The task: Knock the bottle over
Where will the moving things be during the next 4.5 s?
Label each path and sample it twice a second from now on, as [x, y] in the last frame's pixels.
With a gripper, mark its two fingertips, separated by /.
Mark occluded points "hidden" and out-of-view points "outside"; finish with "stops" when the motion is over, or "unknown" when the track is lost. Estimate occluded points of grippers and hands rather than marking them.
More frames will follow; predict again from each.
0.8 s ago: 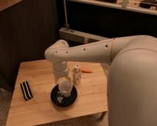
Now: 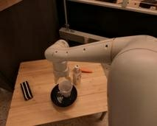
small white bottle: [77, 75] [77, 75] [77, 75] [77, 75] [77, 75] [77, 75] [77, 75] [77, 75] [77, 75] [64, 78]
robot's right gripper: [56, 82]/[71, 81] [56, 82]/[71, 81] [56, 82]/[71, 80] [58, 81]/[73, 80] [70, 79]/[85, 81] [78, 77]/[93, 79] [87, 74]/[95, 76] [92, 73]/[93, 74] [86, 71]/[87, 71] [67, 64]/[68, 64]

